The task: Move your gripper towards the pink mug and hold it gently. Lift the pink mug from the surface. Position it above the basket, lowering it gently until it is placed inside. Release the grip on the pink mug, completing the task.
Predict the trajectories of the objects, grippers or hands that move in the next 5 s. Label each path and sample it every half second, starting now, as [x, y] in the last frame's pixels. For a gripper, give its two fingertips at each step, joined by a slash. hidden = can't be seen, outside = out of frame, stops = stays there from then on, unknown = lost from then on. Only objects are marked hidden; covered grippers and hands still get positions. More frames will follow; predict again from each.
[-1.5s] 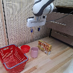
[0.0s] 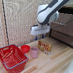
pink mug: [35, 52] [35, 52] [35, 52] [34, 52] [34, 51] [35, 48] [35, 44] [32, 40] [28, 35] [22, 33] [13, 36]
gripper: [43, 37]/[37, 39] [43, 42]/[37, 43] [43, 46]/[37, 48] [43, 51]/[36, 53] [41, 52]/[36, 53] [39, 51]/[39, 51] [39, 43]/[39, 43] [38, 36]/[38, 36] [34, 32]/[34, 32] [26, 32]/[25, 32] [17, 34]/[16, 35]

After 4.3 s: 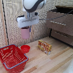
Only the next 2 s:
pink mug: [25, 33] [16, 34] [8, 40] [9, 46] [10, 53]
gripper: [29, 31]/[29, 32] [20, 33]/[20, 33] [13, 38]/[12, 38] [13, 44]/[13, 44] [14, 51]/[14, 51]

